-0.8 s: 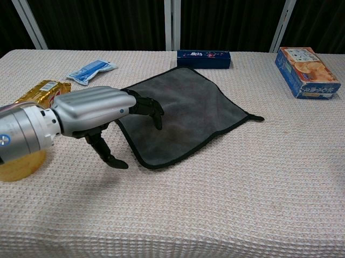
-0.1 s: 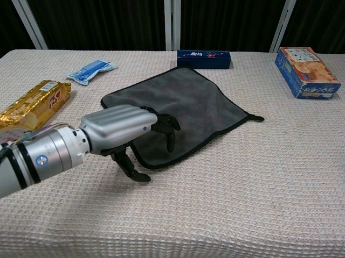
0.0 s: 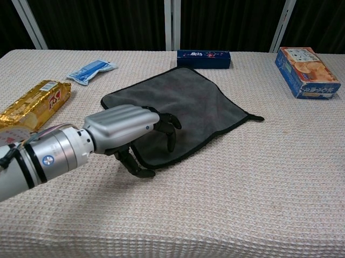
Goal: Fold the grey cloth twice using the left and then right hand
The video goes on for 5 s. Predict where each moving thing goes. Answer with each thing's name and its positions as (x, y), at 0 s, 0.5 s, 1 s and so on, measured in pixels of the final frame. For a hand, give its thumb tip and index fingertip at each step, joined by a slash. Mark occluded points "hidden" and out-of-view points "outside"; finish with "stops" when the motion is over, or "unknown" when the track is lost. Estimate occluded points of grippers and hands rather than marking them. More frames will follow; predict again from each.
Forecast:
grey and green cloth: (174, 114) (173, 113) (172, 119) (170, 125) (169, 122) (170, 116) (171, 111) (174, 110) stops
left robot hand: (154, 174)/(171, 150) (159, 158)/(163, 152) (142, 159)/(146, 153) (147, 137)/(152, 130) (162, 102)/(167, 95) (174, 85)/(179, 78) (185, 81)/(189, 75) (193, 83)/(198, 76) (188, 83)/(199, 60) (126, 65)/(143, 28) (65, 58)/(86, 8)

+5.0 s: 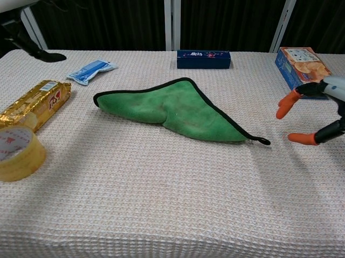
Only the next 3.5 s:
grey and green cloth: (175, 111) (175, 111) (174, 109) (208, 113) (199, 114) (185, 114) (179, 114) (178, 113)
left robot hand: (65, 58)/(86, 8) (47, 61)/(67, 6) (43, 61)/(62, 7) (44, 62)/(64, 8) (36, 59)/(55, 4) (18, 58)/(34, 2) (5, 60)/(21, 2) outside
right robot hand: (289, 137)/(279, 117) (245, 140)/(244, 128) (249, 132)/(251, 125) (298, 128)/(302, 122) (263, 100)/(265, 94) (190, 92)/(189, 87) (153, 105)/(150, 100) (185, 82)/(165, 29)

